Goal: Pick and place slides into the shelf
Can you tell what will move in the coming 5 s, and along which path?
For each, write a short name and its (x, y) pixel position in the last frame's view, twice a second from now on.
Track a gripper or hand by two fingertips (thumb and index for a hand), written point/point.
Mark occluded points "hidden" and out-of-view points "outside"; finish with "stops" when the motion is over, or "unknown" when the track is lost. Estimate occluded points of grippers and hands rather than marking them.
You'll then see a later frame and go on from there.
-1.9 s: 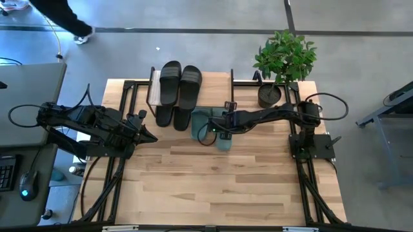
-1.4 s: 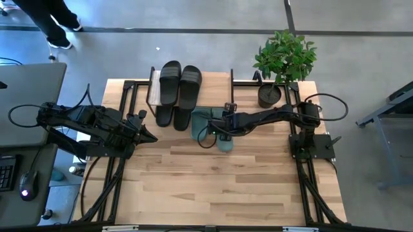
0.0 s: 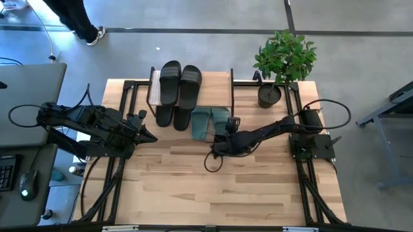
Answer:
teal slide: (223, 128) (223, 128) (223, 128) (223, 128) (223, 126) (223, 119) (223, 112) (223, 108) stops
teal slide: (201, 119) (201, 119) (201, 119) (201, 119) (202, 118) (203, 116) (204, 113) stops
robot's left gripper: (158, 141)/(158, 141) (158, 141)/(158, 141) (158, 141)/(158, 141) (158, 141)/(158, 141) (158, 141)/(158, 141) (158, 141)/(158, 141) (158, 141)/(158, 141) (158, 141)/(158, 141) (158, 141)/(158, 141) (162, 136)/(161, 137) (171, 132)/(171, 132)
robot's right gripper: (227, 132)/(228, 126) (231, 137)/(233, 132) (241, 153)/(241, 153) (232, 159)/(232, 159) (227, 149)/(227, 149) (226, 138)/(226, 138) (226, 131)/(226, 131) (225, 130)/(225, 130) (222, 135)/(222, 135) (233, 128)/(233, 128) (236, 129)/(236, 129)

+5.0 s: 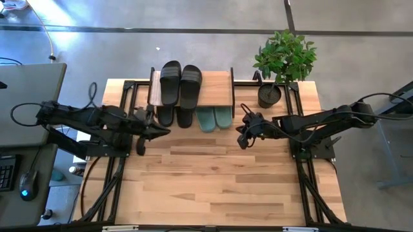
robot's left gripper: (171, 132)/(171, 132) (188, 149)/(188, 149) (204, 150)/(204, 150) (214, 144)/(214, 144) (210, 134)/(210, 135) (208, 131)/(208, 131) (208, 132)/(208, 132) (204, 140)/(204, 140) (184, 137)/(184, 138) (177, 136)/(177, 137) (177, 129)/(177, 129)
robot's right gripper: (236, 129)/(236, 129) (237, 129)/(237, 129) (241, 131)/(241, 131) (243, 132)/(243, 132) stops

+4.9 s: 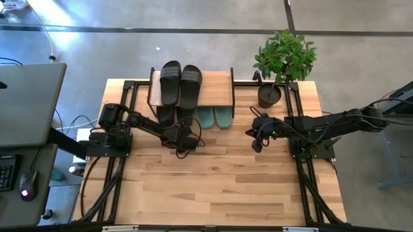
robot's left gripper: (177, 130)/(177, 131) (178, 126)/(178, 127) (177, 123)/(177, 123) (177, 122)/(177, 123) (178, 128)/(178, 129) (163, 131)/(163, 131) (163, 129)/(163, 129) (164, 130)/(165, 131) (170, 138)/(171, 138) (172, 142)/(173, 142) (182, 146)/(183, 147)
robot's right gripper: (245, 133)/(245, 133) (245, 133)/(245, 133) (245, 133)/(245, 133) (245, 133)/(245, 133) (245, 134)/(245, 134) (245, 136)/(245, 136) (245, 136)/(245, 136) (245, 136)/(245, 136) (243, 138)/(243, 138) (243, 135)/(243, 135) (240, 141)/(240, 141)

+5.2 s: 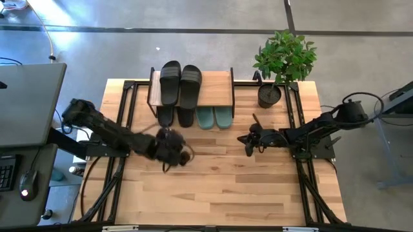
robot's left gripper: (185, 142)/(186, 143) (183, 111)/(184, 111) (186, 109)/(186, 109) (181, 95)/(181, 95) (159, 73)/(160, 73) (161, 78)/(162, 78) (163, 78)/(163, 78) (164, 78)/(165, 79) (167, 82)/(167, 82) (163, 77)/(163, 77) (165, 75)/(165, 75)
robot's right gripper: (237, 139)/(237, 139) (234, 137)/(234, 137) (234, 138)/(234, 138) (231, 137)/(231, 137) (227, 137)/(227, 137) (226, 140)/(226, 140) stops

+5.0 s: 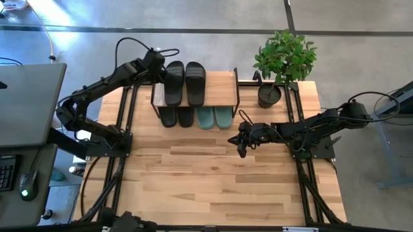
robot's left gripper: (164, 75)/(164, 75) (164, 78)/(164, 78) (165, 80)/(165, 80) (165, 82)/(165, 82) (163, 80)/(163, 80) (171, 85)/(171, 85) (157, 97)/(157, 97) (150, 112)/(150, 112) (136, 121)/(136, 121) (143, 134)/(143, 134) (147, 137)/(147, 137)
robot's right gripper: (228, 141)/(228, 141) (228, 141)/(228, 141) (228, 141)/(228, 141) (228, 141)/(228, 141) (228, 141)/(228, 141) (231, 127)/(231, 127) (271, 103)/(271, 103) (265, 118)/(265, 118) (286, 115)/(286, 115) (277, 128)/(277, 128) (269, 133)/(269, 133)

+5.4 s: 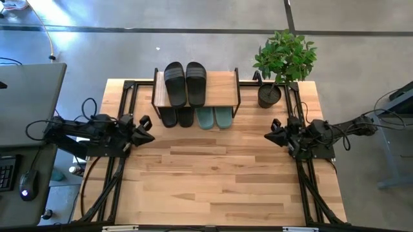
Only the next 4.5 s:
human hand: outside outside outside outside outside (1, 193)/(5, 181) (13, 192)/(22, 180) (16, 190)/(24, 178) stops
robot's left gripper: (155, 139)/(155, 139) (164, 141)/(164, 141) stops
robot's right gripper: (265, 136)/(265, 136) (258, 143)/(258, 143) (257, 136)/(257, 136) stops

